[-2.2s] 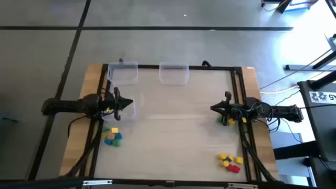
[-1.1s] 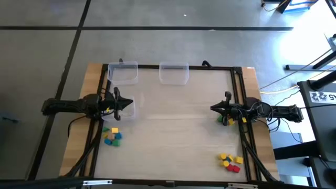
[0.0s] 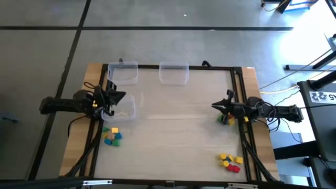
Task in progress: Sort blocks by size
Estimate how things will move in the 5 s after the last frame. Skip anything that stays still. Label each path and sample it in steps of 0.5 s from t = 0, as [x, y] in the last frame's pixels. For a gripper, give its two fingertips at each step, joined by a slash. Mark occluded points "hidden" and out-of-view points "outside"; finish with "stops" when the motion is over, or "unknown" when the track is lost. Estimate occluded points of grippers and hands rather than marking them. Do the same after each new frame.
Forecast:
robot's left gripper: [126, 94]/[126, 94] [138, 106]/[138, 106] [135, 130]/[135, 130] [128, 132]/[128, 133] [118, 136]/[120, 140] [117, 135]/[119, 140] [118, 132]/[120, 137] [120, 132]/[121, 137] [122, 130]/[124, 136] stops

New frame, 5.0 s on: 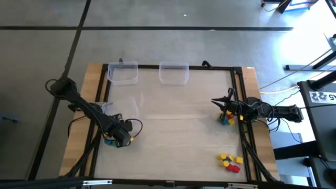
blue cube: hidden hidden hidden [135, 102] [130, 72] hidden hidden hidden hidden hidden [131, 73]
robot's left gripper: [124, 129]/[125, 136] [125, 131]/[125, 135] [129, 130]/[130, 134] [134, 100]/[136, 104] [125, 72]/[130, 74] [120, 65]/[125, 66] [120, 66]/[125, 68] [122, 61]/[128, 65] [138, 75]/[142, 81] [139, 105]/[141, 112] [136, 127]/[136, 135]

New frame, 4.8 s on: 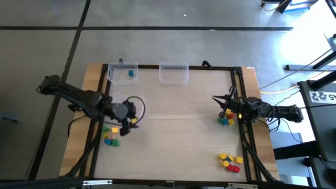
robot's left gripper: [138, 120]/[138, 127] [132, 139]/[132, 147] [119, 139]/[119, 147] [117, 138]/[117, 146] [116, 138]/[115, 145] [117, 139]/[116, 143] [129, 117]/[130, 122] [128, 82]/[131, 87] [120, 67]/[125, 69] [116, 61]/[121, 63] [118, 66]/[122, 67]

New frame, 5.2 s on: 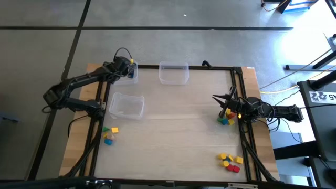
robot's left gripper: [119, 67]/[123, 68] [119, 67]/[125, 69] [122, 66]/[128, 69] [130, 76]/[134, 81] [119, 96]/[122, 102] [115, 105]/[116, 111] [110, 115]/[110, 121] [107, 123]/[107, 130] [106, 127]/[106, 133] stops

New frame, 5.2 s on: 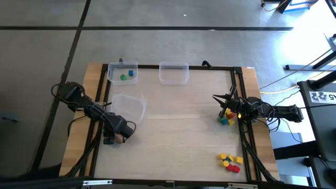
robot's left gripper: [106, 129]/[106, 133] [105, 129]/[105, 131] [106, 130]/[106, 130] [114, 128]/[114, 128] [124, 122]/[124, 122] [150, 117]/[150, 118] [162, 111]/[163, 117] [166, 105]/[167, 110] [167, 101]/[168, 106] stops
robot's right gripper: [212, 97]/[212, 96] [212, 97]/[212, 96] [212, 97]/[212, 96] [212, 97]/[212, 96] [212, 97]/[212, 96] [213, 97]/[214, 96] [215, 105]/[215, 104] [227, 112]/[227, 111] [230, 120]/[230, 118] [227, 122]/[226, 115] [227, 126]/[227, 119]

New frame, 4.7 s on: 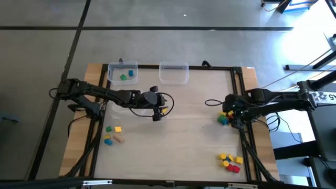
robot's right gripper: [227, 124]/[226, 117] [226, 125]/[227, 118] [226, 127]/[227, 118] [224, 125]/[226, 116] [223, 126]/[226, 118] [224, 126]/[227, 117] [222, 128]/[225, 119] [221, 134]/[223, 125] [222, 132]/[223, 123] [221, 132]/[222, 125] [220, 130]/[221, 126]

